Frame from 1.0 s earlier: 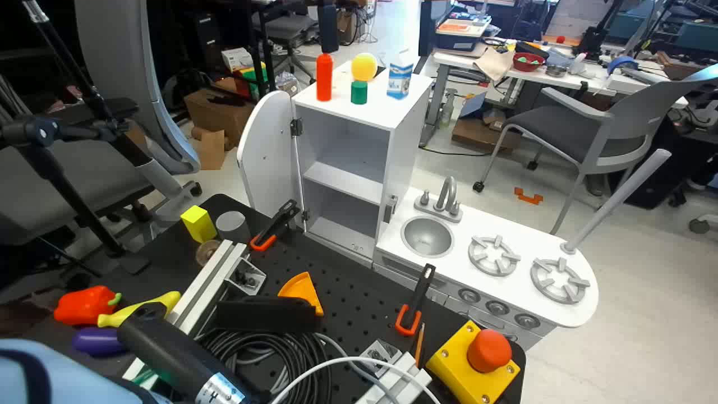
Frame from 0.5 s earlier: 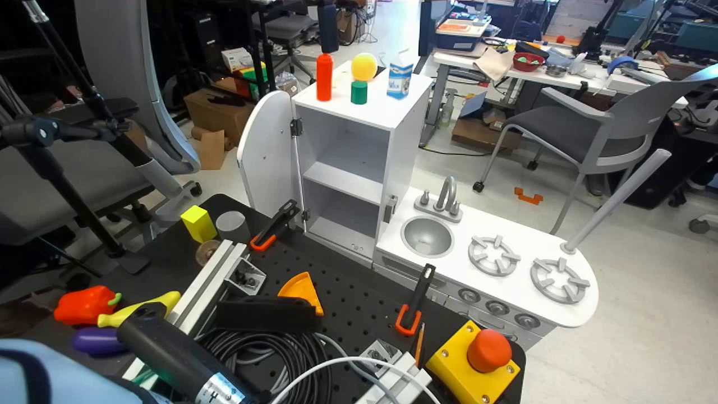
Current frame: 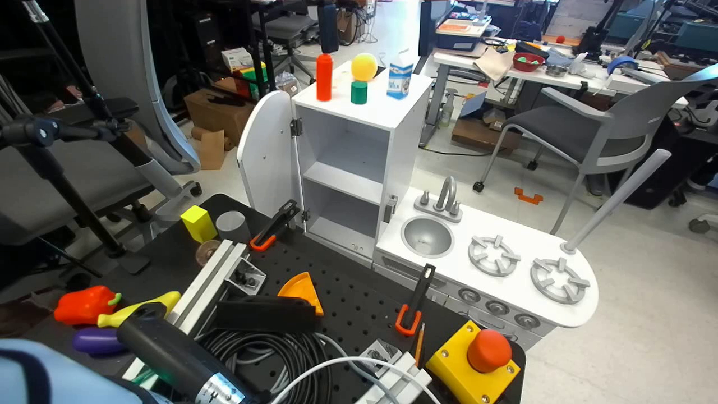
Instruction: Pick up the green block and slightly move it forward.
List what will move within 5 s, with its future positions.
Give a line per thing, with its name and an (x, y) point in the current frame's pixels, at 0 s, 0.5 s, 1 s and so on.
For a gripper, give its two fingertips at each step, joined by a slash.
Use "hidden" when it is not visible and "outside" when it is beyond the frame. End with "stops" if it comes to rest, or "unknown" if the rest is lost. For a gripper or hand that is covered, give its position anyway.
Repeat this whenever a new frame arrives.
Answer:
green cylindrical block: (359, 92) (359, 92) (359, 92) (359, 92) (359, 92) (359, 92) (359, 92) (359, 92) (359, 92) (359, 90) (362, 77)
gripper: (422, 51)/(339, 50) (422, 51)/(339, 50) (422, 51)/(339, 50) (423, 51)/(339, 50) (432, 30)/(360, 20) (415, 22)/(362, 1) (406, 47)/(365, 26) (389, 78)/(356, 59) (373, 95)/(343, 78) (369, 101)/(346, 87) (366, 96)/(354, 88)

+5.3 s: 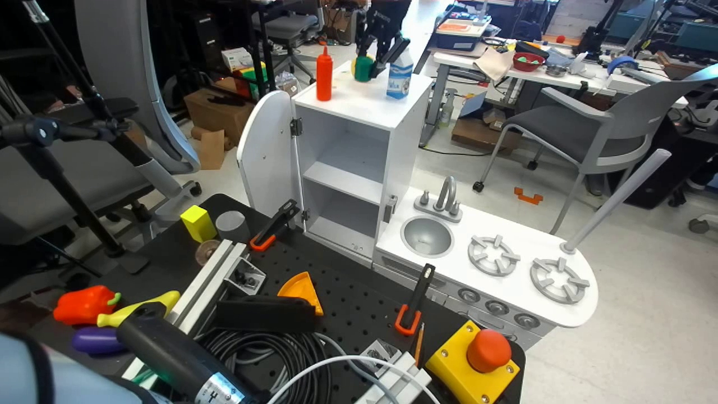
green cylindrical block: (363, 68) hidden hidden (430, 22) (425, 49) (422, 57) (420, 65) (416, 72) (412, 79) stops
gripper: (372, 78)/(360, 70) (395, 0)/outside outside (431, 39)/(424, 30) (431, 62)/(424, 54) (426, 79)/(420, 71) (424, 79)/(418, 71) (419, 83)/(413, 75) (414, 88)/(409, 80) (419, 87)/(409, 72) (427, 66)/(416, 46)

